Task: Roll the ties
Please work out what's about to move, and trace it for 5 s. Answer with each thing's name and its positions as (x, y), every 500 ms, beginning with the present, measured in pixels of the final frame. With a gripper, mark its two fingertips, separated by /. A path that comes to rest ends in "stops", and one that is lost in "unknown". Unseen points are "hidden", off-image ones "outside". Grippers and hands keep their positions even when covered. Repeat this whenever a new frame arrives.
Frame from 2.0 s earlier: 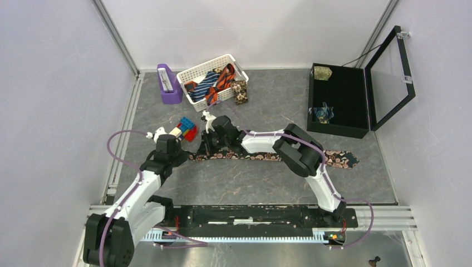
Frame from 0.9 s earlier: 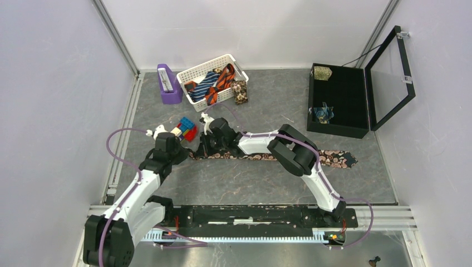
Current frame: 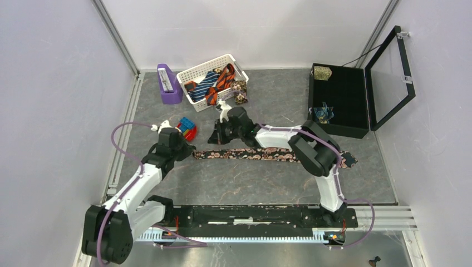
robot's left gripper: (192, 148)/(192, 148) (205, 152)/(205, 152) (204, 153)/(213, 150) (199, 142)/(209, 139) (175, 149)/(182, 144) (177, 157)/(181, 153) (179, 161)/(183, 157) (182, 158)/(183, 156) (182, 154)/(182, 154) (182, 152)/(183, 151) (185, 151)/(186, 150)
robot's right gripper: (209, 141)/(209, 141) (236, 131)/(236, 131) (236, 133)/(236, 133) (233, 136)/(233, 136) (204, 141)/(205, 140) (205, 151)/(205, 151) (205, 151)/(205, 151) (203, 151)/(203, 151) (193, 154)/(193, 154) (190, 155)/(190, 155) (199, 152)/(199, 152)

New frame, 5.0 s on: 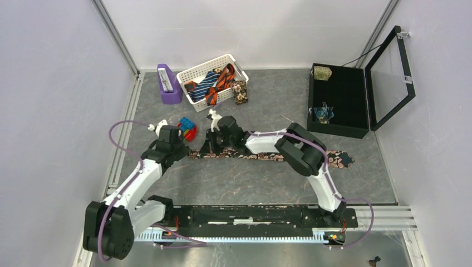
robot's left gripper: (186, 150)/(187, 149) (197, 153)/(199, 152) (196, 153)/(208, 149) (195, 152)/(207, 147) (198, 152)/(205, 150) (201, 154)/(206, 152) (201, 153)/(206, 151) (193, 147)/(203, 142) (187, 153)/(193, 148) (191, 155)/(197, 151) (193, 159)/(195, 157)
robot's right gripper: (201, 151)/(201, 151) (223, 138)/(223, 138) (225, 140)/(225, 140) (215, 140)/(215, 140) (207, 140)/(207, 140) (200, 147)/(200, 147) (202, 150)/(202, 150) (201, 152)/(201, 152) stops

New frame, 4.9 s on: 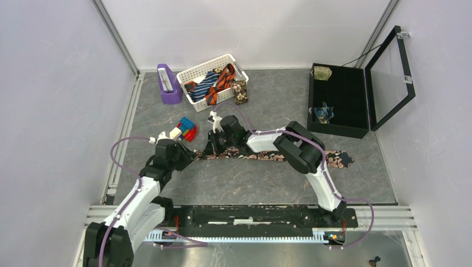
robot's left gripper: (191, 159)/(196, 155) (196, 162)/(196, 161) (195, 156)/(196, 155) (187, 158)/(192, 153) (192, 155)/(200, 149) (189, 150)/(196, 146) (194, 147)/(199, 144) (196, 148)/(200, 145) (194, 152)/(199, 148) (195, 152)/(198, 150) (198, 150)/(198, 150)

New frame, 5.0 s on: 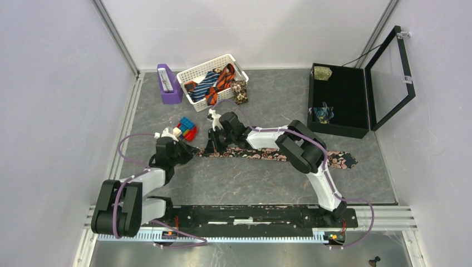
robot's right gripper: (205, 153)/(205, 153) (202, 147)/(203, 147) (202, 149)/(202, 149) (201, 153)/(201, 152) (213, 164)/(214, 163) (214, 154)/(214, 154) (216, 153)/(217, 153) (206, 149)/(206, 149) (200, 150)/(200, 150) (197, 150)/(197, 150) (202, 151)/(203, 150)

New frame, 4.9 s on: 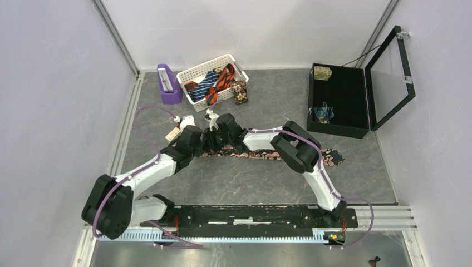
robot's left gripper: (199, 146)/(199, 146) (204, 148)/(204, 148) (204, 147)/(214, 146) (209, 148)/(212, 148) (209, 150)/(211, 150) (209, 152)/(211, 151) (209, 150)/(214, 150) (202, 143)/(207, 143) (197, 150)/(205, 149) (191, 148)/(203, 145) (195, 152)/(204, 148)
robot's right gripper: (201, 151)/(202, 151) (210, 144)/(211, 143) (219, 139)/(219, 138) (216, 142)/(217, 141) (210, 146)/(211, 146) (210, 148)/(210, 148) (209, 147)/(210, 146) (208, 148)/(208, 148) (209, 150)/(209, 150) (210, 151)/(210, 151) (213, 149)/(213, 149)

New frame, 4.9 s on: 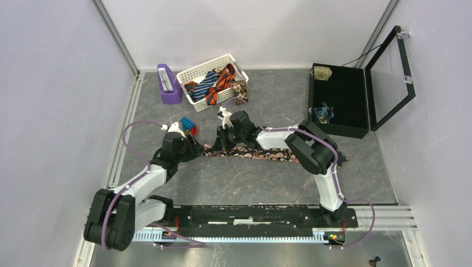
robot's left gripper: (194, 151)/(203, 148) (199, 152)/(207, 148) (201, 152)/(207, 149) (203, 152)/(205, 151) (202, 149)/(202, 149) (201, 150)/(201, 150) (201, 148)/(201, 148) (200, 146)/(200, 146) (203, 144)/(203, 144) (208, 145)/(208, 145) (208, 148)/(216, 147)
robot's right gripper: (212, 150)/(213, 149) (212, 149)/(213, 149) (212, 150)/(213, 150) (211, 151)/(212, 151) (211, 151)/(213, 150) (209, 153)/(211, 152) (207, 153)/(209, 152) (202, 151)/(204, 150) (205, 149)/(207, 149) (213, 147)/(214, 146) (225, 142)/(227, 142)

